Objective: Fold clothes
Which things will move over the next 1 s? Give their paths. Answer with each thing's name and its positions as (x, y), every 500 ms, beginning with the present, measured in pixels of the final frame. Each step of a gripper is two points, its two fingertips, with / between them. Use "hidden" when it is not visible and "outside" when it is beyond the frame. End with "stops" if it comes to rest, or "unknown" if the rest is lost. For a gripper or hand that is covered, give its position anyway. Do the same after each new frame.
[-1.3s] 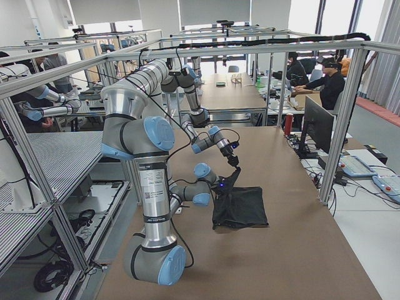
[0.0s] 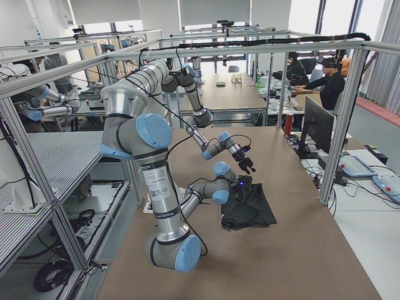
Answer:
left gripper: (240, 203)/(244, 201) (246, 203)/(251, 200) (267, 222)/(271, 220)
right gripper: (249, 174)/(254, 171) (255, 163)/(261, 162) (262, 147)/(265, 146)

